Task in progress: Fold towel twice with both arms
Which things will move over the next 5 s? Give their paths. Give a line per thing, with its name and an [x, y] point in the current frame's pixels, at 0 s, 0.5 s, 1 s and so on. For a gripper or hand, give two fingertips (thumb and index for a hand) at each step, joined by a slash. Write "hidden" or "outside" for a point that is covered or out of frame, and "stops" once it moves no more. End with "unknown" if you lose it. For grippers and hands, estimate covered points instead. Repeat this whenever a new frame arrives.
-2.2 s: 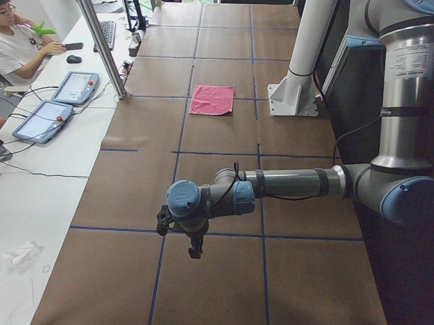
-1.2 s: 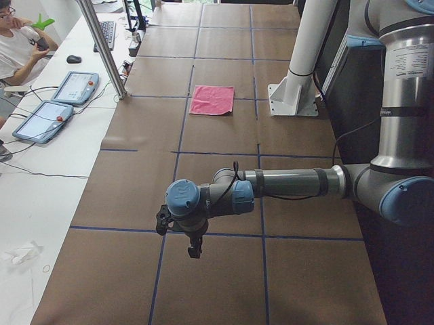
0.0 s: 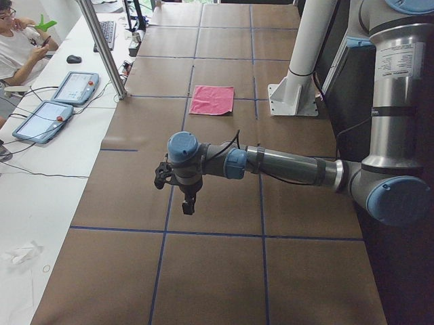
hand on the left: [30, 25]/[36, 24] [30, 25]/[36, 25] [30, 26]/[37, 25] [31, 26]/[37, 26] [31, 26]/[37, 26] [30, 25]/[37, 25] [30, 25]/[34, 26] [30, 24]/[30, 28] [30, 23]/[27, 28] [30, 22]/[25, 26] [29, 21]/[24, 23]
robot's left gripper: [192, 211]/[197, 189] [200, 157]/[202, 139] [214, 124]/[213, 109] [230, 113]/[226, 101] [228, 115]/[224, 104] [227, 115]/[225, 109] [229, 115]/[227, 110] stops
robot's right gripper: outside [201, 11]/[200, 7] [199, 33]/[201, 28] [212, 52]/[215, 46] [220, 63]/[223, 57] [220, 64]/[223, 58] [220, 64]/[223, 58] [220, 64]/[223, 58] [222, 68]/[226, 62] [225, 84]/[231, 77] [229, 91]/[235, 83]

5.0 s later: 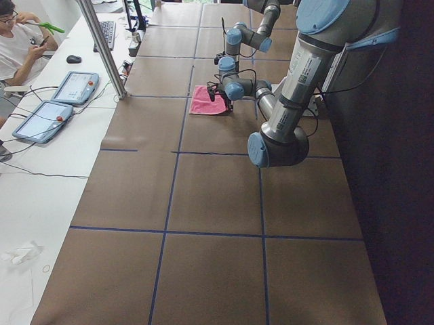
pink and grey towel: [212, 100] [212, 100] [212, 100] [212, 100] [212, 100] [210, 100] [207, 100] [203, 100] [201, 100] stops
robot's left gripper: [228, 111]/[228, 111] [228, 111]/[228, 111] [228, 112]/[228, 112] [228, 112]/[228, 112] [228, 112]/[228, 112] [228, 111]/[227, 111] [220, 109]/[220, 109] [209, 107]/[209, 107] [197, 112]/[197, 112] [196, 110]/[196, 110] [196, 109]/[196, 108]
robot's right gripper: [229, 91]/[235, 83] [230, 91]/[235, 85] [230, 91]/[234, 86] [231, 91]/[234, 87] [233, 89]/[233, 89] [231, 87]/[231, 87] [222, 82]/[222, 82] [215, 80]/[215, 80] [206, 82]/[207, 82] [201, 81]/[202, 81] [199, 83]/[199, 83]

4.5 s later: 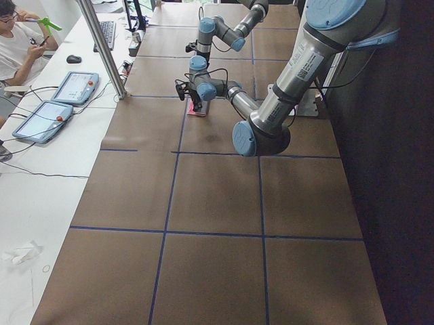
pink and grey towel: [199, 100] [199, 100] [198, 101] [197, 101] [197, 101] [197, 101] [197, 101] [197, 101] [197, 100] [197, 96] [197, 92]
robot's left gripper: [196, 110]/[196, 110] [196, 109]/[196, 109] [185, 112]/[182, 107] [176, 117]/[169, 106] [191, 117]/[183, 106] [203, 117]/[196, 108] [206, 116]/[200, 109] [206, 116]/[201, 110] [205, 115]/[202, 112] [204, 102]/[204, 102] [200, 84]/[200, 84]
robot's right gripper: [201, 81]/[201, 81] [198, 83]/[199, 83] [187, 82]/[189, 80] [175, 77]/[184, 72] [176, 68]/[184, 62] [180, 61]/[187, 54] [180, 59]/[187, 52] [180, 59]/[187, 52] [180, 59]/[187, 52] [180, 58]/[188, 51] [184, 56]/[190, 48]

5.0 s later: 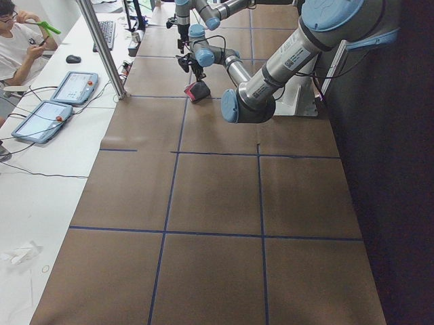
robot's left gripper: [200, 83]/[199, 83] [197, 77]/[197, 77] [200, 77]/[197, 73] [199, 78]/[193, 67] [194, 92]/[189, 79] [183, 129]/[184, 115] [170, 190]/[174, 171] [167, 225]/[174, 203] [163, 253]/[171, 228] [164, 249]/[171, 223] [182, 254]/[188, 228]
robot's right gripper: [185, 55]/[190, 48] [189, 47]/[193, 40] [191, 44]/[194, 37] [191, 42]/[194, 35] [193, 33]/[196, 26] [193, 25]/[195, 19] [195, 14]/[197, 9] [200, 8]/[201, 4] [205, 0]/outside outside [222, 0]/outside

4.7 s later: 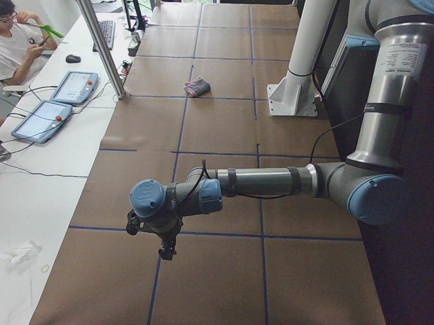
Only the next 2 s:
robot's left gripper: [175, 252]/[181, 226] [183, 252]/[190, 226] stops

